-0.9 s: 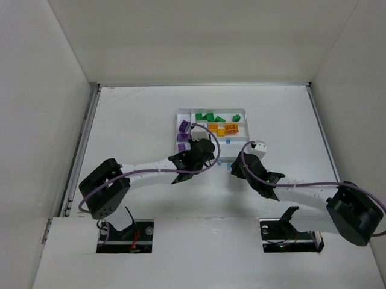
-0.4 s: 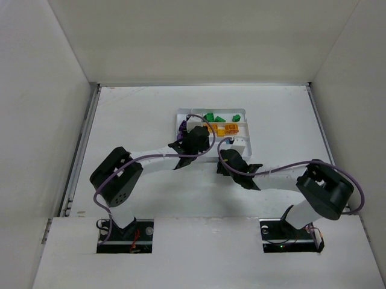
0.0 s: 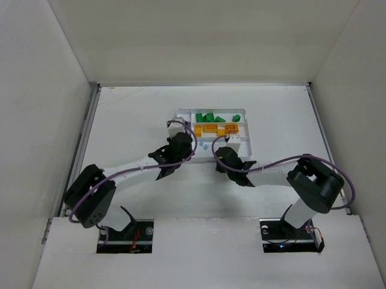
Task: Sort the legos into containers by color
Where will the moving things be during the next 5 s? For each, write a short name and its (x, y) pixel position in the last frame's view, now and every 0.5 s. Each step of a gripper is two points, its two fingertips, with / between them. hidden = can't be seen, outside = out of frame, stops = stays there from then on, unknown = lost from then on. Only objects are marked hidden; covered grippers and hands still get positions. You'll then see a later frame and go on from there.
robot's left gripper: (187, 145)/(191, 145) (200, 164)/(206, 164) (221, 171)/(229, 173) (224, 167)/(233, 167) (226, 164)/(232, 164) (226, 167)/(232, 168) (228, 168)/(231, 169) (220, 173)/(223, 174) (205, 144)/(208, 144) (193, 145)/(200, 144) (185, 149)/(194, 148)
robot's right gripper: (218, 162)/(222, 162) (221, 149)/(223, 149) (228, 139)/(235, 140) (244, 143)/(251, 145) (243, 144)/(249, 146) (245, 142)/(251, 144) (247, 141)/(253, 143) (247, 141)/(253, 143) (246, 148)/(252, 150) (243, 164)/(249, 167) (240, 164)/(244, 166)

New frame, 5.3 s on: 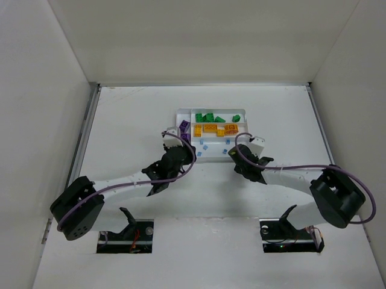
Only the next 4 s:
robot's left gripper: (185, 148)/(194, 147) (184, 147)/(194, 146) (184, 146)/(194, 145) (184, 146)/(194, 145) (184, 146)/(194, 145) (178, 144)/(189, 142) (164, 142)/(180, 137) (149, 150)/(169, 142) (141, 160)/(161, 150)
robot's right gripper: (240, 166)/(242, 166) (233, 144)/(242, 147) (263, 155)/(270, 159) (264, 168)/(271, 171) (265, 169)/(267, 170) (244, 148)/(246, 149) (220, 138)/(237, 141) (263, 147)/(278, 157) (271, 151)/(285, 164)

